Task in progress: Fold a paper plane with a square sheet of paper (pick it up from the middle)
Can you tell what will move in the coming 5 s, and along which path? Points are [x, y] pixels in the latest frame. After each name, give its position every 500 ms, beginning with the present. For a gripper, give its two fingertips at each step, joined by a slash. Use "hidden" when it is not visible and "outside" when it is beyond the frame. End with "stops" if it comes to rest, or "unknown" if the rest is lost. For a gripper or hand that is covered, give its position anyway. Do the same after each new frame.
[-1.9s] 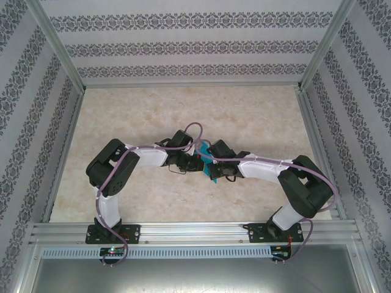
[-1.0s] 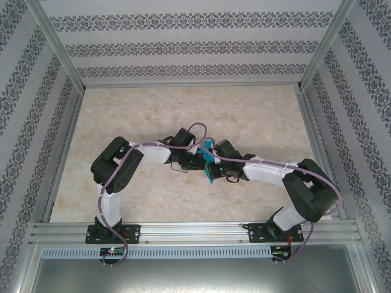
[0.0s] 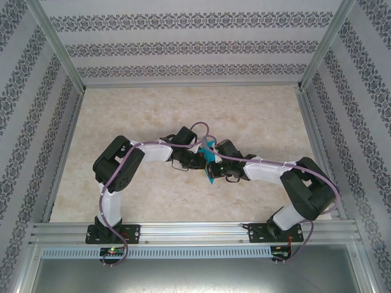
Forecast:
robot's left gripper: [205, 168]/[206, 168] [205, 168]/[206, 168] [205, 168]/[206, 168] [206, 168]/[207, 168] [206, 168]/[206, 168] [203, 165]/[205, 165] [200, 155]/[206, 154] [203, 156]/[207, 155] [204, 157]/[205, 157] stops

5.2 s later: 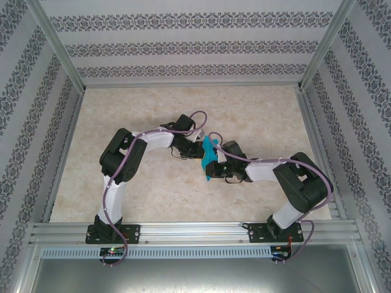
robot's left gripper: [203, 158]/[203, 158] [201, 155]/[203, 155] [197, 140]/[201, 140] [202, 150]/[204, 150] [207, 156]/[209, 156] [209, 155]/[210, 154] [211, 150]/[213, 150] [211, 142]/[214, 141] [211, 141]/[213, 141] [211, 140]/[213, 140] [209, 138]/[212, 138]

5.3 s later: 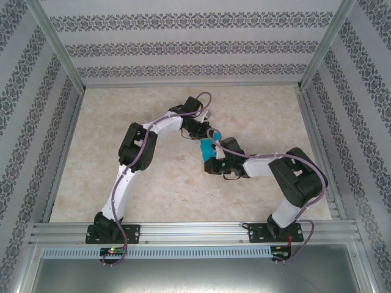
robot's left gripper: [210, 138]/[212, 138] [209, 136]/[212, 135] [206, 128]/[210, 127] [198, 127]/[204, 126] [202, 146]/[209, 145] [207, 154]/[211, 153] [205, 156]/[207, 156] stops
robot's right gripper: [204, 168]/[204, 168] [207, 170]/[207, 170] [211, 176]/[211, 176] [217, 161]/[220, 162] [214, 161]/[218, 162] [213, 162]/[216, 163] [211, 160]/[215, 162] [209, 158]/[213, 160] [210, 157]/[215, 159] [207, 157]/[211, 159] [210, 155]/[214, 157]

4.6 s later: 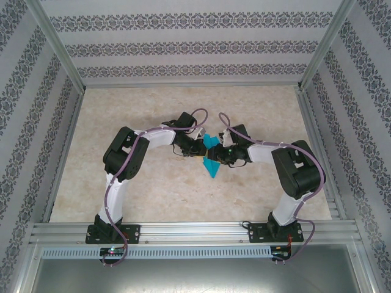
turquoise folded paper: [212, 153] [212, 153] [212, 153] [211, 153] [210, 154] [209, 150] [209, 141] [209, 135] [209, 133] stops
robot's left gripper: [204, 156]/[205, 156] [204, 156]/[205, 155] [204, 156]/[205, 155] [202, 155]/[204, 155] [200, 153]/[204, 153] [192, 149]/[200, 148] [186, 152]/[194, 149] [193, 156]/[202, 150] [198, 158]/[207, 153] [205, 151]/[212, 147] [208, 149]/[210, 148]
robot's right gripper: [207, 157]/[211, 159] [210, 153]/[215, 155] [208, 149]/[212, 151] [205, 150]/[209, 153] [206, 152]/[207, 153] [207, 151]/[207, 151] [209, 139]/[209, 139] [209, 132]/[209, 132] [209, 131]/[209, 131] stops

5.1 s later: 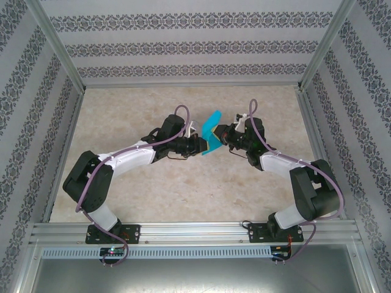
turquoise folded paper: [211, 132] [204, 129] [192, 127] [196, 140] [200, 146] [203, 151] [205, 156] [202, 157] [204, 161] [207, 161] [209, 160]
robot's left gripper: [208, 149]/[210, 148] [204, 147]/[205, 147] [165, 135]/[166, 136] [178, 149]/[179, 151] [192, 167]/[195, 173] [199, 169]/[206, 183] [173, 161]/[185, 168] [173, 163]/[185, 163] [178, 165]/[188, 165] [188, 165]/[198, 164] [197, 164]/[204, 163]
robot's right gripper: [212, 130]/[212, 130] [216, 132]/[219, 137] [228, 136]/[234, 141] [232, 133]/[237, 139] [235, 132]/[240, 138] [223, 137]/[227, 142] [199, 151]/[201, 152] [198, 161]/[199, 161] [205, 169]/[205, 169] [207, 169]/[207, 169] [209, 169]/[209, 169]

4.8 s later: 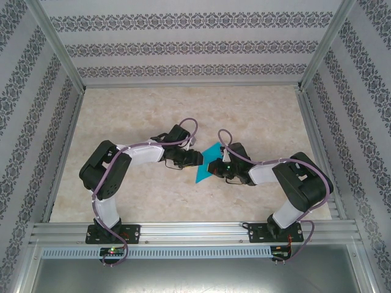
robot's left gripper: [194, 165]/[202, 164] [200, 164]/[205, 163] [204, 161]/[205, 161] [203, 162]/[204, 162] [205, 164]/[206, 164] [209, 166]/[210, 166] [210, 168]/[211, 168] stops
robot's right gripper: [208, 169]/[208, 169] [209, 168]/[209, 168] [210, 168]/[210, 168] [213, 170]/[213, 170] [212, 169]/[212, 169] [212, 169]/[212, 169] [213, 168]/[213, 168] [216, 164]/[216, 164] [213, 162]/[215, 163] [213, 161]/[216, 163] [214, 161]/[218, 164]

